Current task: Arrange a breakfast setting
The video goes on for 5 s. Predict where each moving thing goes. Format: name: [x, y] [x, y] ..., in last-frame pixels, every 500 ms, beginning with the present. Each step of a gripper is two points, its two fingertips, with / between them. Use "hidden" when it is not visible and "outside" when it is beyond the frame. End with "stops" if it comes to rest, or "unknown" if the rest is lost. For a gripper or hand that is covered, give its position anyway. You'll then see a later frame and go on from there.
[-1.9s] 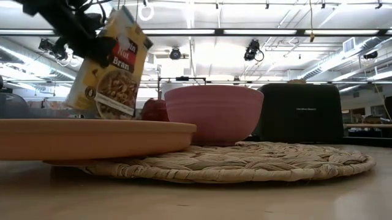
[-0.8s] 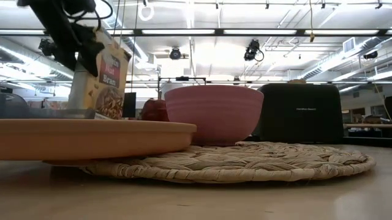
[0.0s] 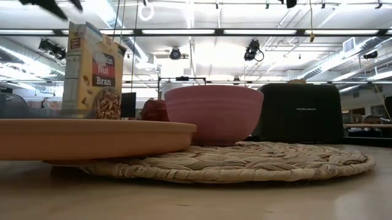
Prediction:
bagel half: [297, 94] [297, 94] [297, 94] [297, 94] [297, 94] [298, 94] [299, 92] [284, 56] hidden hidden hidden
robot's left gripper: [69, 25]/[84, 15] outside outside outside outside outside outside outside outside outside outside
robot's right gripper: outside [253, 8]/[265, 22] [287, 61]/[285, 62] [297, 81]/[292, 82] [294, 83]/[291, 84] [297, 87]/[294, 88] [298, 86]/[297, 86] [289, 53]/[288, 53] outside outside outside

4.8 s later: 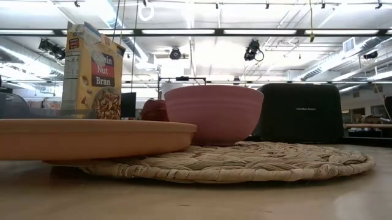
bagel half: hidden hidden hidden hidden [101, 77] [98, 96] [95, 113] [98, 117] [100, 121] stops
robot's left gripper: outside outside outside outside [105, 77]/[109, 70] [95, 95]/[100, 89] [78, 105]/[92, 88] outside outside stops

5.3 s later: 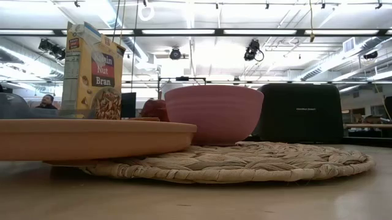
translucent pink cup: hidden hidden [54, 21] [119, 29] [138, 33] [142, 24] [183, 6] [208, 41] [233, 76] [253, 105] [250, 110]
robot's right gripper: outside outside outside [111, 8]/[125, 36] [117, 33]/[127, 51] [121, 25]/[130, 41] outside/[162, 19] [226, 49]/[232, 61] [242, 97]/[249, 102] [233, 118]/[242, 120] [231, 125]/[240, 125]

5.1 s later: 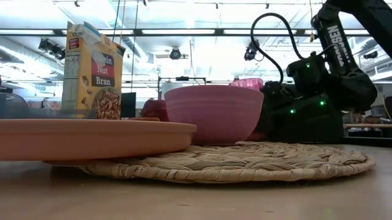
translucent pink cup: [250, 111] [258, 111] stops
robot's left gripper: outside outside outside outside outside [147, 27]/outside [155, 3]/outside outside outside outside outside
robot's right gripper: [231, 125]/[241, 125] [245, 126]/[253, 127] [249, 134]/[254, 136] [259, 138]/[262, 141] [277, 139]/[280, 145] [325, 81]/[314, 104] outside [205, 52]/[217, 60] [194, 86]/[203, 90] [197, 88]/[205, 93] [198, 92]/[206, 96]

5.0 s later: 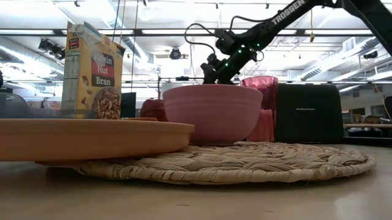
metal spoon: hidden hidden hidden hidden [190, 4] [195, 16] [199, 28] [187, 14] hidden hidden hidden
robot's left gripper: outside outside outside outside outside [192, 2]/outside [202, 8]/[203, 1] outside outside outside outside
robot's right gripper: [198, 92]/[206, 96] [194, 98]/[202, 103] [196, 103]/[197, 104] [191, 68]/[191, 68] outside [194, 0]/[194, 1] [196, 9]/[196, 9] outside outside outside outside

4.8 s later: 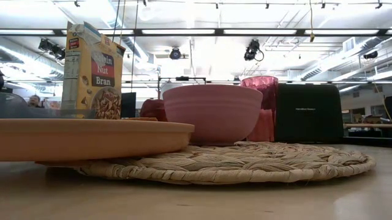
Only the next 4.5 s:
metal spoon: hidden [170, 3] [178, 7] [185, 11] hidden hidden hidden hidden hidden hidden
robot's left gripper: outside outside outside [171, 0]/outside outside outside outside outside outside outside
robot's right gripper: outside outside [172, 3]/[179, 10] [175, 9]/[178, 13] [174, 8]/[175, 10] outside outside outside outside outside

